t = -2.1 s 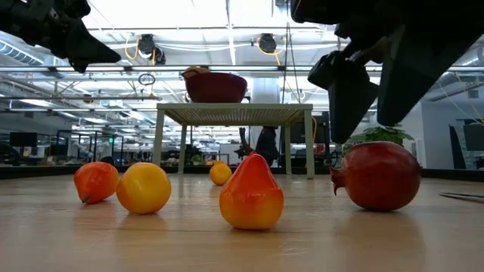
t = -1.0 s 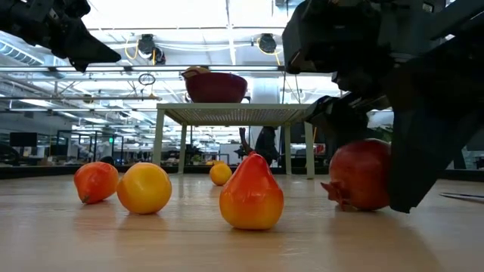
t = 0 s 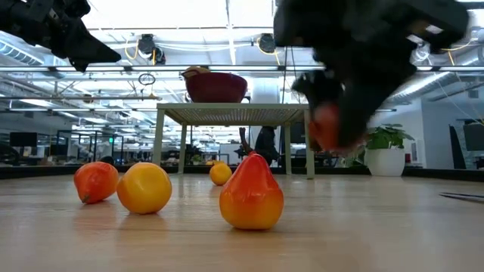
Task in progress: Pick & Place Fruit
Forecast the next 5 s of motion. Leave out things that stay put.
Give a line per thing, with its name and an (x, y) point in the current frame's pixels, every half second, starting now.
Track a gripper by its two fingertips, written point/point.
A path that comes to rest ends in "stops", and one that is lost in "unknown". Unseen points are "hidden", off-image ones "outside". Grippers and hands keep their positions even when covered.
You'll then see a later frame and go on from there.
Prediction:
dark red pomegranate: (333, 127) (268, 36) (239, 1) (240, 15) (242, 20) (238, 28) (232, 43) (230, 58) (230, 66) (230, 69) (231, 73)
robot's left gripper: (122, 60)/(121, 59) (122, 60)/(121, 59) (124, 54)/(124, 53) (126, 47)/(126, 46) stops
robot's right gripper: (332, 180)/(312, 179) (238, 22)/(242, 35) outside/(236, 8) (230, 21)/(239, 28) (234, 25)/(241, 30) (232, 31)/(240, 36) (218, 58)/(225, 60) (221, 70)/(227, 73) (220, 76)/(226, 77) (216, 68)/(223, 69) (221, 44)/(228, 46)

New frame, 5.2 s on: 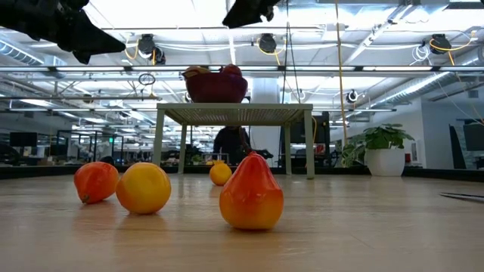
robot's left gripper: (127, 49)/(126, 48) (126, 48)/(126, 47) (125, 46)/(124, 45) (130, 30)/(129, 28) (152, 25)/(152, 23) outside outside (81, 12)/(81, 12) outside outside outside
robot's right gripper: (226, 34)/(231, 36) (239, 26)/(239, 27) (258, 36)/(258, 36) (313, 24)/(313, 24) outside outside (422, 3)/(422, 3) (416, 17)/(416, 17) stops

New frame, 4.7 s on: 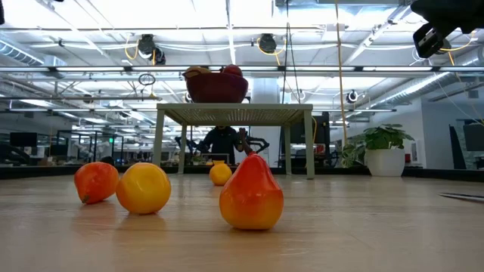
robot's left gripper: outside outside outside outside outside outside outside outside (101, 31)/(102, 22) outside outside

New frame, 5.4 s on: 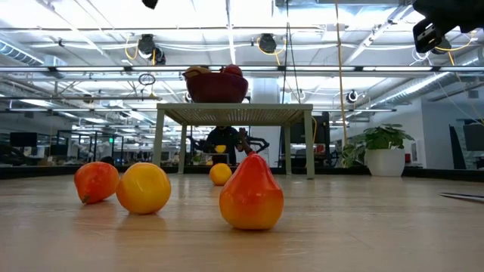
small red fruit: hidden (204, 5) (200, 20) (212, 38) (225, 57) (219, 66) (220, 74) hidden hidden hidden hidden
robot's left gripper: outside (210, 8)/(213, 7) (205, 23)/(208, 23) (217, 44)/(219, 44) (228, 64)/(230, 63) (221, 69)/(224, 68) (220, 70)/(226, 68) (222, 67)/(229, 64) (230, 21)/(236, 15) outside outside

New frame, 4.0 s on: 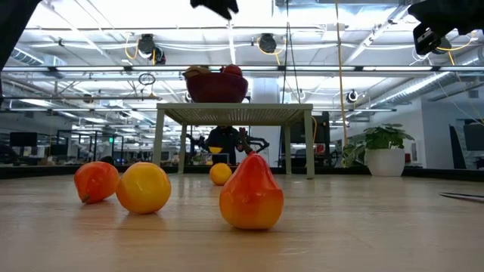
red-orange oval fruit: (96, 182) (96, 182) (96, 182) (96, 182) (96, 182) (96, 182) (96, 182) (96, 182) (96, 182) (103, 171) (136, 113)
robot's left gripper: (230, 21)/(236, 15) outside outside outside (85, 58)/(121, 43) (86, 124)/(127, 113) (82, 152)/(126, 143) (71, 164)/(138, 150) (56, 202)/(128, 191) (84, 197)/(120, 192) (104, 176)/(120, 174)

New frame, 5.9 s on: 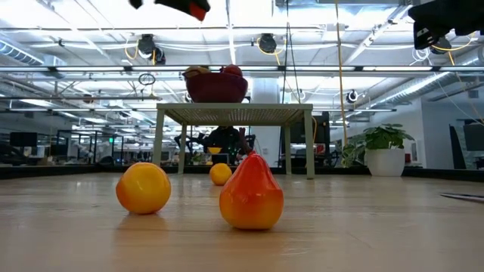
red-orange oval fruit: (197, 10) (204, 24) (212, 38) (217, 54) (213, 64) (211, 65) hidden hidden hidden hidden hidden
robot's left gripper: (201, 13)/(207, 9) (223, 25)/(228, 22) (216, 41)/(221, 38) (222, 60)/(227, 58) (214, 69)/(219, 67) (212, 69)/(219, 68) (213, 68)/(219, 67) (211, 68)/(221, 66) (217, 55)/(227, 52) (228, 24)/(239, 16) (230, 4)/outside

